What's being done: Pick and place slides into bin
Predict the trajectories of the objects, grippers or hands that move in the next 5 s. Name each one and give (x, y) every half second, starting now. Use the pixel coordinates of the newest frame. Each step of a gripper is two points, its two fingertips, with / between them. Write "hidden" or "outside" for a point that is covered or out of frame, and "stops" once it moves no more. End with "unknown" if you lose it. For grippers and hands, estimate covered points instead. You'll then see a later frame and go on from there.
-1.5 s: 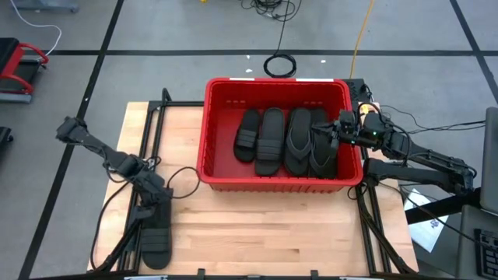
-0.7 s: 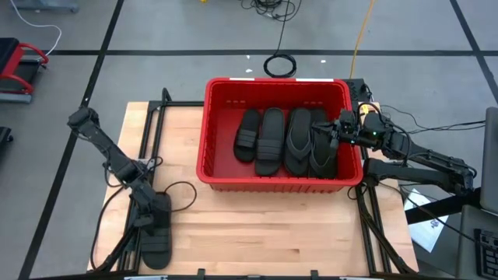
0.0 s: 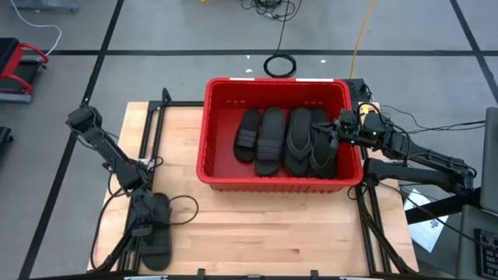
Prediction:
black slide sandal: (156, 232) (160, 194) (164, 156) (181, 119) (240, 95) (245, 106) (246, 120) (242, 135) (241, 142) (245, 143) (247, 142)
robot's left gripper: (150, 244)/(148, 246) (149, 253)/(149, 253) (149, 215)/(149, 216) (182, 138)/(182, 138) (249, 114)/(249, 114) (247, 131)/(247, 131) (238, 131)/(237, 131) (226, 151)/(226, 151) (231, 157)/(231, 157) (240, 154)/(240, 154) (244, 152)/(244, 153)

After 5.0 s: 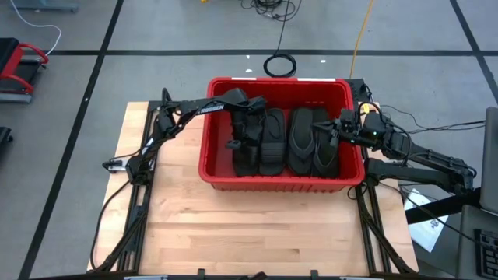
robot's left gripper: (244, 152)/(244, 153) (248, 143)/(246, 147) (249, 137)/(247, 144) (246, 118)/(244, 129) (248, 98)/(247, 100) (276, 126)/(276, 126) (266, 98)/(266, 98) (218, 109)/(218, 109) (197, 133)/(197, 133) (195, 128)/(195, 128) (192, 144)/(192, 144)
robot's right gripper: (312, 124)/(312, 124) (312, 124)/(312, 124) (312, 124)/(312, 124) (313, 124)/(313, 124) (321, 137)/(321, 137) (315, 134)/(315, 134) (314, 132)/(314, 132) (318, 142)/(318, 142) (338, 145)/(338, 145) (322, 149)/(322, 149) (322, 154)/(322, 154)

